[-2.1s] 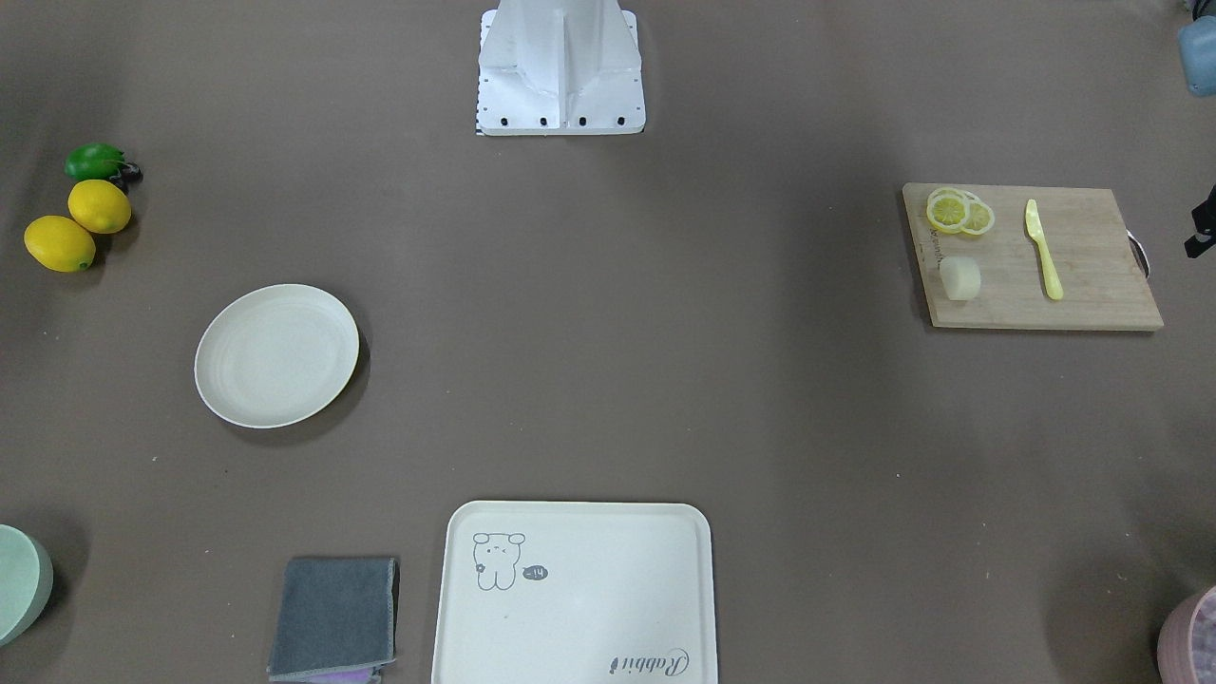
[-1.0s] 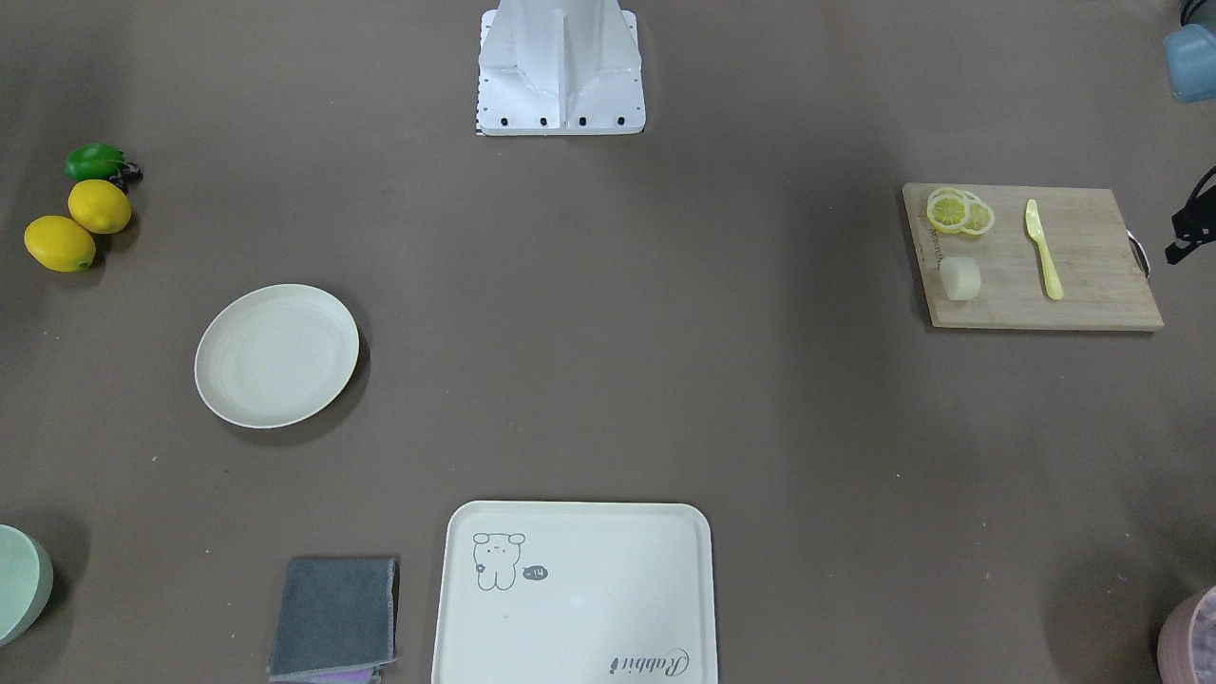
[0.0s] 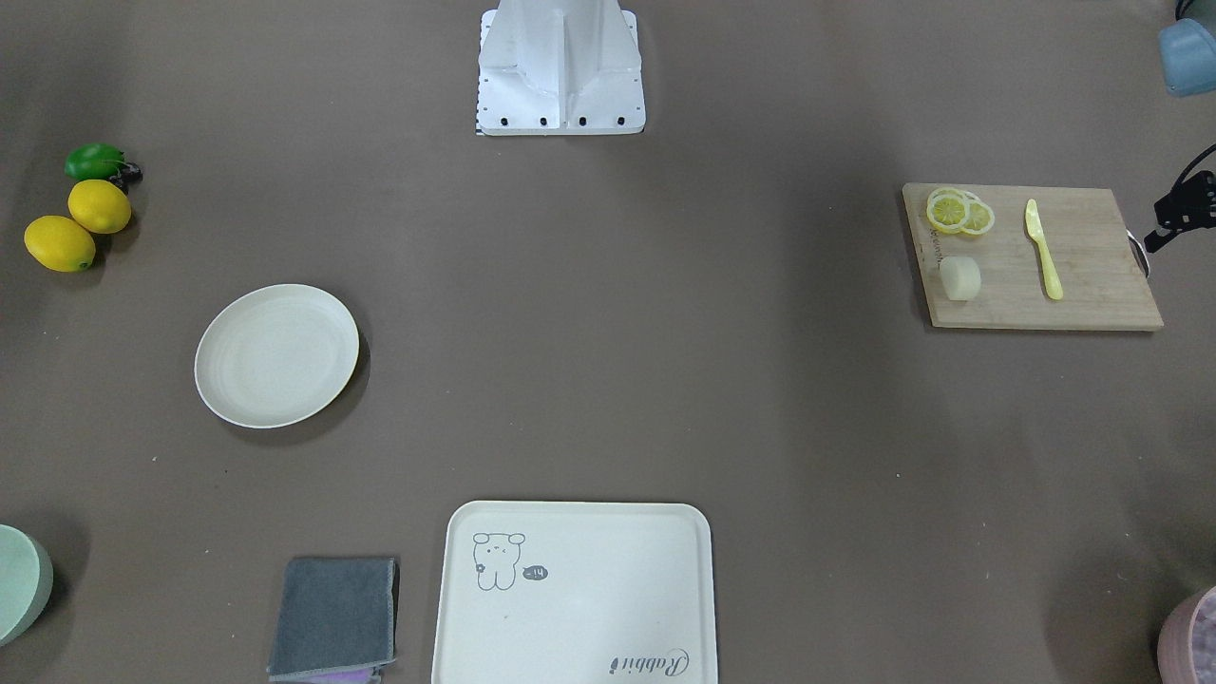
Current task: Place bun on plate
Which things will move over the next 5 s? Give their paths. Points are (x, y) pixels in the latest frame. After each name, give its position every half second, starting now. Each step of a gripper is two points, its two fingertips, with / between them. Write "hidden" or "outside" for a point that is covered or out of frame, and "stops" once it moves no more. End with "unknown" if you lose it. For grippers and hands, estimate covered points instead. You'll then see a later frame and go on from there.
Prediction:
round white plate: (276, 355) (276, 355) (276, 355) (276, 355) (276, 355) (276, 355) (276, 355) (290, 354) (314, 353) (349, 347) (498, 298)
robot's left gripper: outside/(1151, 248) outside/(1152, 244) outside/(1152, 246) outside/(1152, 238) outside/(1152, 236) outside/(1149, 230) outside/(1148, 224) outside/(1147, 223) outside/(1147, 223) outside/(1144, 224) (1141, 249)/(1074, 236)
robot's right gripper: outside outside outside outside outside (103, 302)/(29, 312) (197, 334)/(146, 339) (220, 347)/(188, 348) (216, 352)/(212, 352) (279, 339)/(276, 339) (433, 287)/(430, 288)

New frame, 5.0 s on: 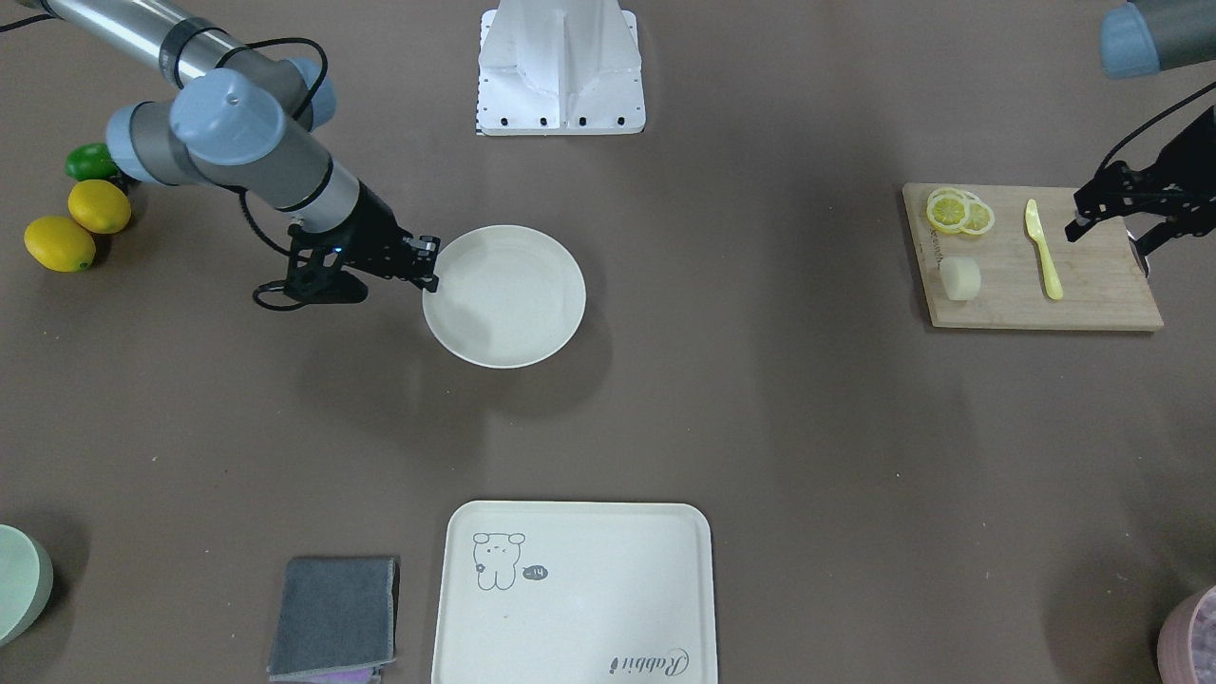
round white plate: (504, 296) (529, 284) (555, 272) stops
small pale bun: (960, 277) (960, 277) (960, 277) (960, 277) (960, 277) (960, 277) (942, 277) (913, 276) (781, 276) (648, 277) (569, 278)
robot's left gripper: (1137, 250)/(1070, 237) (1034, 261)/(973, 256) (998, 269)/(940, 269) (991, 273)/(935, 274) (989, 273)/(941, 274) (979, 274)/(945, 275) (962, 276)/(941, 276) (926, 274)/(908, 273) (823, 291)/(804, 292) (657, 267)/(636, 269) (565, 265)/(545, 267)
robot's right gripper: (436, 286)/(433, 286) (491, 261)/(489, 261) (497, 258)/(494, 258) (502, 261)/(489, 261) (521, 258)/(471, 257) (523, 257)/(467, 256) (514, 265)/(458, 264) (414, 289)/(355, 287) (249, 298)/(189, 301) (112, 283)/(49, 290) (41, 275)/outside

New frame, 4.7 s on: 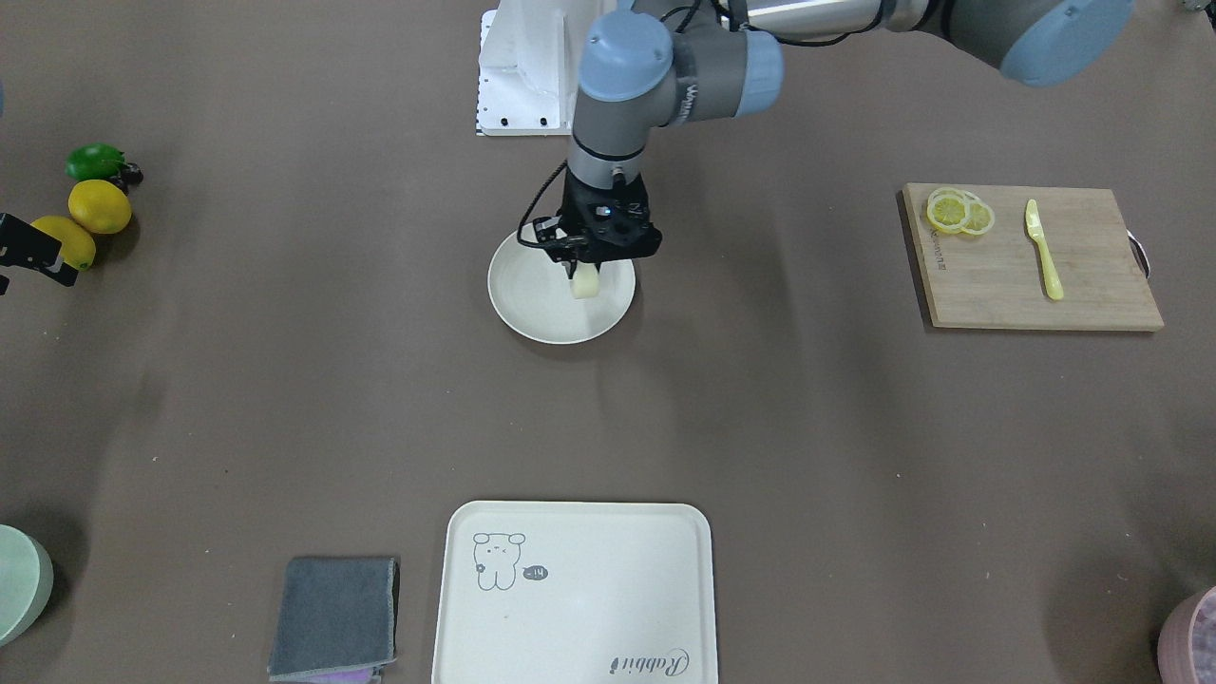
small pale bun: (585, 277) (555, 279) stops
robot's left gripper: (594, 268)/(574, 270) (561, 269)/(542, 271) (576, 274)/(542, 276) (644, 274)/(579, 274) (846, 282)/(775, 276) (1061, 283)/(985, 271) (1156, 248)/(1082, 234) (1186, 241)/(1114, 228) stops
robot's right gripper: (71, 278)/(7, 285) (30, 272)/outside (20, 272)/outside (9, 273)/outside outside outside outside outside outside stops

